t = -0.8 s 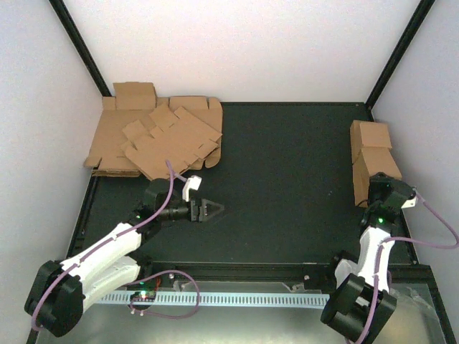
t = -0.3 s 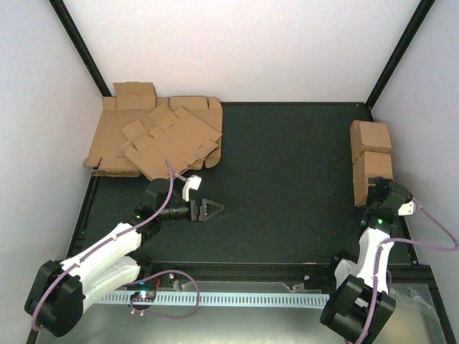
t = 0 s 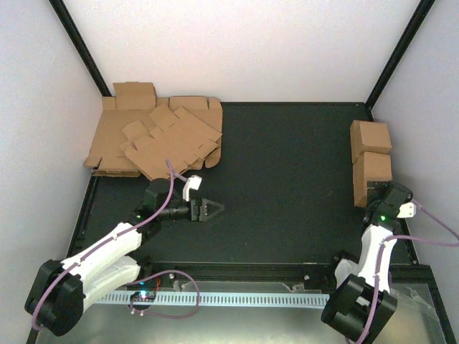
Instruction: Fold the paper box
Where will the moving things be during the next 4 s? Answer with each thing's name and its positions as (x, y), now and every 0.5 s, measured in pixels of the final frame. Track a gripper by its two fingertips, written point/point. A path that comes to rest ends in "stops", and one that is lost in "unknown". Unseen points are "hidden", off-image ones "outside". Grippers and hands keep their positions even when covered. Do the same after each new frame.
left gripper: (224, 206)/(224, 209) (225, 207)/(225, 209) (226, 208)/(226, 210) (227, 207)/(227, 209) (209, 198)/(217, 200) (176, 183)/(198, 186) (146, 170)/(180, 173) (134, 168)/(170, 169) (133, 165)/(169, 164)
right gripper: (369, 183)/(378, 182) (362, 184)/(370, 179) (342, 172)/(350, 162) (343, 175)/(351, 166) (335, 173)/(348, 168) (320, 168)/(343, 166) (309, 163)/(341, 164) (318, 158)/(351, 159) (316, 154)/(350, 156)

